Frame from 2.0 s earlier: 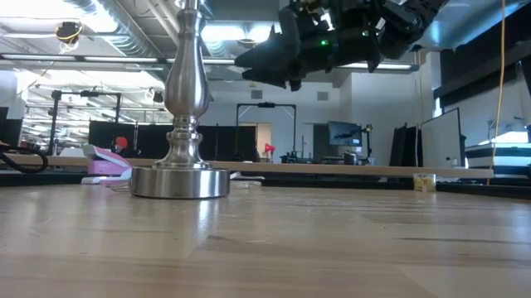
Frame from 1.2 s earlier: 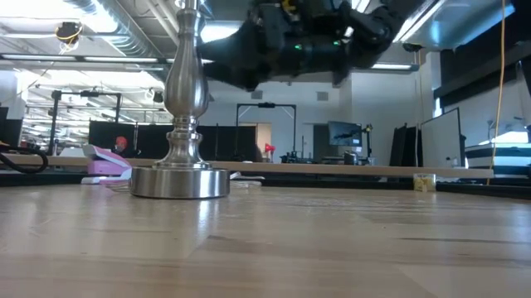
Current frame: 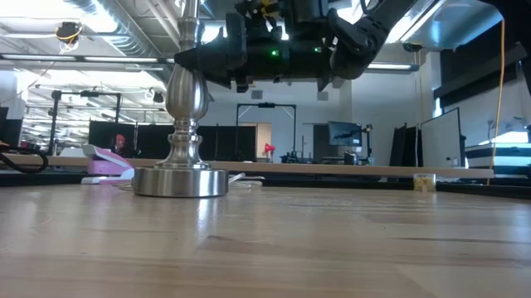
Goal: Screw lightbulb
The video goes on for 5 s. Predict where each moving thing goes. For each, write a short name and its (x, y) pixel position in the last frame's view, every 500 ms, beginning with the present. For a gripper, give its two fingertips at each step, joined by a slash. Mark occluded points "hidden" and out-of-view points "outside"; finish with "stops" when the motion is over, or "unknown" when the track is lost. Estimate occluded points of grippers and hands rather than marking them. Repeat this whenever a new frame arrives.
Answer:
silver metal table lamp: (185, 113) (185, 113) (186, 113) (191, 99) (191, 100) (191, 104) (190, 108) (197, 109) (187, 110) stops
robot's right gripper: (180, 69)/(186, 76) (181, 70)/(186, 77) (181, 62)/(186, 70) (192, 13)/(190, 25) outside (204, 3)/(197, 13) (202, 21)/(198, 42) (221, 36)/(220, 52) (177, 59)/(183, 75) (182, 74)/(187, 84) (193, 41)/(195, 59)

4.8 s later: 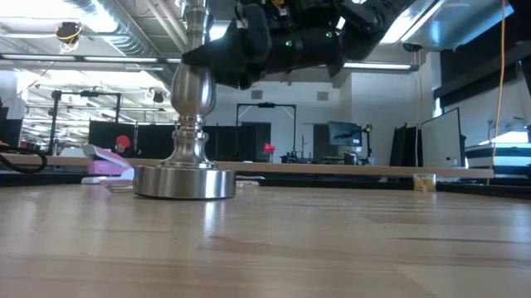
silver metal table lamp: (191, 112) (191, 112) (191, 112) (190, 112) (188, 112) (192, 111) (198, 108) (199, 100) (196, 89) (202, 74) (215, 73)
robot's right gripper: (186, 59)/(190, 73) (223, 44)/(222, 59) (257, 119)/(250, 124) (199, 118)/(202, 125) (176, 119)/(182, 126) (179, 121)/(183, 125) (190, 113)/(196, 119) (193, 100)/(198, 107) (187, 82)/(188, 93) (199, 50)/(191, 66) (207, 65)/(208, 74)

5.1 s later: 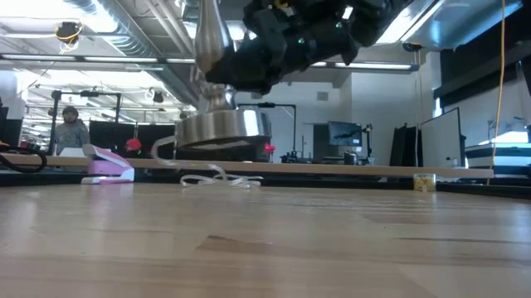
silver metal table lamp: (217, 74) (214, 103) (221, 114) (224, 115) stops
robot's right gripper: (207, 73)/(209, 81) (205, 121)/(208, 124) (208, 130)/(212, 134) (257, 98)/(257, 103) outside/(291, 10) outside outside outside outside outside (275, 41)/(274, 52)

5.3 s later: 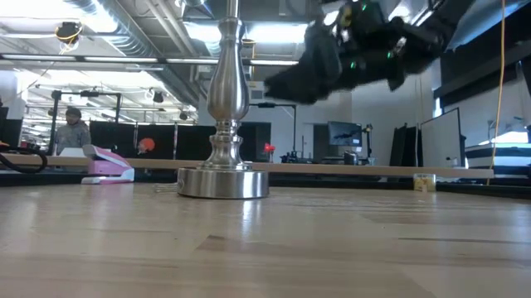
silver metal table lamp: (227, 115) (227, 115) (227, 115) (226, 115) (225, 115) (223, 115) (239, 95) (254, 75) (262, 69) (264, 61) (261, 58)
robot's right gripper: (264, 84)/(264, 96) (256, 95)/(257, 107) (257, 100)/(258, 111) (255, 110)/(252, 123) (213, 132)/(218, 140) (209, 131)/(212, 134) (216, 104)/(214, 111) (246, 44)/(231, 59) (262, 17)/(240, 37) (247, 21)/(232, 38) (246, 36)/(237, 49)

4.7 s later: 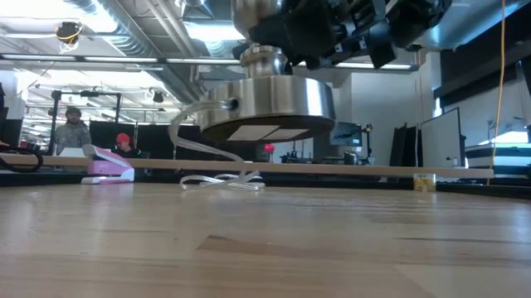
silver metal table lamp: (264, 55) (259, 60) (258, 65) (257, 68) (251, 75) (247, 83) (246, 82) (243, 83) (240, 89) stops
robot's right gripper: (252, 19)/(239, 35) (243, 47)/(239, 58) (240, 61)/(239, 70) (240, 66)/(240, 75) (238, 76)/(238, 83) (230, 88)/(231, 94) (230, 81)/(231, 87) (231, 87)/(234, 91) (225, 99)/(229, 103) stops

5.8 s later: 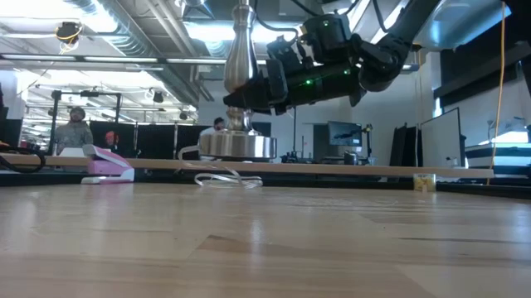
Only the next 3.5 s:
silver metal table lamp: (240, 92) (246, 80) (259, 60) (266, 53) (260, 49) (256, 53) (255, 56) (248, 68)
robot's right gripper: (225, 98)/(228, 102) (231, 75)/(231, 82) (252, 24)/(238, 40) (258, 12)/(241, 30) (247, 19)/(240, 32) (242, 44)/(240, 55) (242, 44)/(240, 54) (234, 70)/(236, 76)

